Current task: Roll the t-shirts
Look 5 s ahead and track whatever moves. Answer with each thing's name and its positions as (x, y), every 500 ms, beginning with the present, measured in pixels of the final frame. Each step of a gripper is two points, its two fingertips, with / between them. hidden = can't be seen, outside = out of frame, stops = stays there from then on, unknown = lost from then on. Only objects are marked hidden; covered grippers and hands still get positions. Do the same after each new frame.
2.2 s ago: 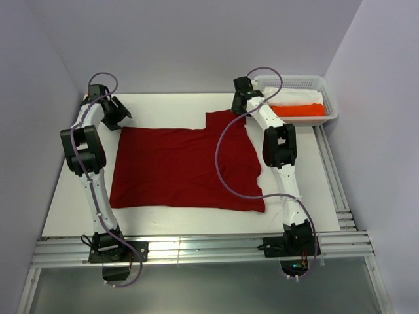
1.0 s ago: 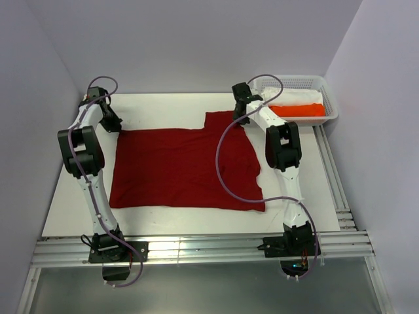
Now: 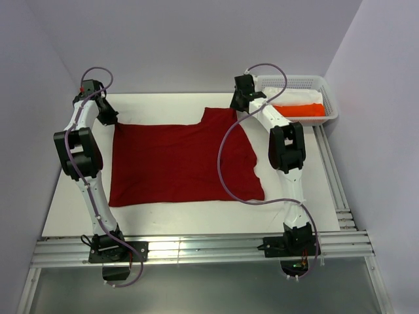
dark red t-shirt: (186, 160) (186, 161) (186, 162) (185, 165) (185, 168) (185, 173) stops
robot's left gripper: (117, 123)/(117, 123) (117, 129)/(117, 129) (113, 127)/(113, 127) (114, 135)/(114, 135) (110, 138)/(110, 138) (112, 151)/(112, 151) (111, 157)/(111, 157) (102, 166)/(111, 158) (114, 146)/(121, 140) (113, 151)/(118, 146) (116, 149)/(117, 148)
robot's right gripper: (235, 107)/(235, 107) (234, 116)/(234, 116) (237, 111)/(237, 111) (239, 120)/(239, 120) (243, 130)/(243, 130) (243, 140)/(243, 140) (243, 153)/(243, 153) (237, 156)/(247, 158) (220, 143)/(229, 144) (214, 149)/(223, 149) (217, 145)/(221, 145)

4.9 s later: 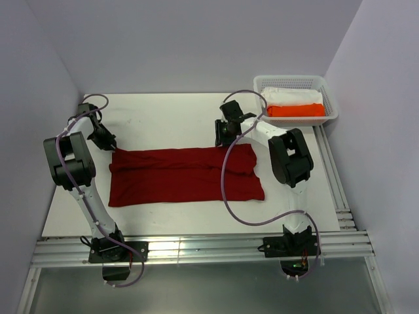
robot's left gripper: (115, 149)/(117, 148) (116, 149)/(116, 148) (116, 148)/(116, 148) (115, 147)/(115, 147) (115, 150)/(115, 150) (114, 149)/(116, 146) (114, 148)/(120, 142) (113, 144)/(119, 139) (113, 145)/(119, 139) (114, 156)/(120, 150) (114, 154)/(120, 148)
robot's right gripper: (216, 146)/(222, 145) (217, 148)/(218, 148) (218, 147)/(218, 147) (213, 164)/(213, 164) (204, 189)/(208, 188) (229, 165)/(237, 166) (242, 150)/(250, 152) (242, 146)/(248, 148) (249, 145)/(249, 145) (247, 142)/(251, 144) (239, 145)/(244, 147)

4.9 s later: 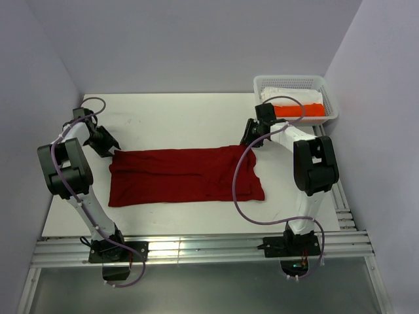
dark red t-shirt: (185, 175) (185, 175) (186, 175) (186, 174) (187, 173) (187, 172) (187, 172) (186, 172) (174, 156) (174, 147) (180, 153)
robot's left gripper: (114, 155)/(120, 149) (117, 153)/(122, 148) (120, 150)/(120, 150) (117, 151)/(117, 151) (114, 154)/(114, 154) (113, 155)/(113, 155) (113, 155)/(113, 155) (113, 155)/(113, 155) (110, 164)/(110, 164) (147, 188)/(147, 188) (149, 208)/(149, 208)
robot's right gripper: (241, 143)/(246, 145) (242, 150)/(242, 150) (246, 147)/(246, 147) (248, 146)/(248, 146) (254, 145)/(254, 145) (256, 135)/(262, 139) (246, 173)/(246, 173) (253, 203)/(253, 203) (227, 146)/(227, 146) (212, 112)/(213, 113) (216, 105)/(217, 106)

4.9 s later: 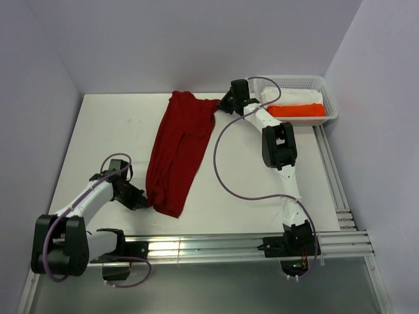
dark red t-shirt: (180, 152) (182, 161) (182, 163) (181, 163) (181, 163) (180, 162) (180, 161) (182, 157) (183, 154) (184, 155) (187, 158)
robot's left gripper: (148, 205)/(148, 205) (152, 221)/(152, 221) (141, 209)/(159, 193) (120, 155)/(137, 139) (145, 125)/(159, 114) (156, 119)/(167, 109) (169, 115)/(169, 115) (168, 109)/(170, 106) (149, 124)/(157, 111) (148, 183)/(160, 170) (153, 198)/(166, 187)
robot's right gripper: (216, 106)/(217, 107) (216, 108)/(217, 109) (219, 109)/(222, 113) (209, 135)/(218, 139) (204, 120)/(213, 125) (201, 115)/(207, 120) (205, 116)/(205, 116) (210, 98)/(212, 103) (216, 108)/(220, 115) (211, 186)/(220, 190) (206, 209)/(206, 209)

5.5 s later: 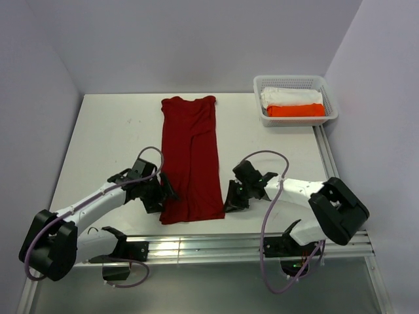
robot's left gripper: (165, 209)/(179, 198) (156, 191)/(172, 180) (154, 174)/(166, 162) (142, 168)/(153, 154) (141, 168)/(151, 154) (141, 168)/(151, 154) (141, 168)/(151, 154) (142, 170)/(153, 157) (146, 185)/(158, 172) (158, 211)/(170, 196) (164, 190)/(177, 175)
robot's right gripper: (223, 210)/(225, 210) (213, 195)/(220, 196) (184, 213)/(191, 212) (169, 219)/(176, 218) (173, 218)/(179, 217) (176, 218)/(176, 218) (178, 213)/(178, 213) (173, 216)/(173, 216) (179, 217)/(179, 217) (176, 211)/(176, 211) (180, 212)/(180, 212)

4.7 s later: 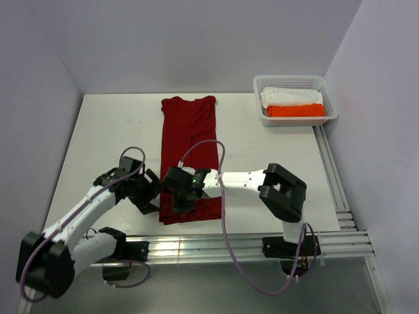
robot's left gripper: (160, 208)/(172, 192) (166, 184)/(179, 170) (166, 183)/(179, 170) (166, 182)/(180, 169) (165, 183)/(179, 170) (159, 196)/(174, 183) (152, 212)/(168, 200) (159, 220)/(171, 210) (166, 224)/(177, 215) (167, 222)/(171, 220) (170, 216)/(170, 216)
robot's right gripper: (176, 212)/(176, 212) (182, 214)/(182, 214) (184, 216)/(193, 215) (187, 217)/(191, 217) (193, 217)/(193, 217) (191, 221)/(196, 221) (214, 207)/(225, 210) (218, 210)/(229, 214) (216, 211)/(224, 214) (218, 213)/(221, 214) (221, 212)/(221, 212)

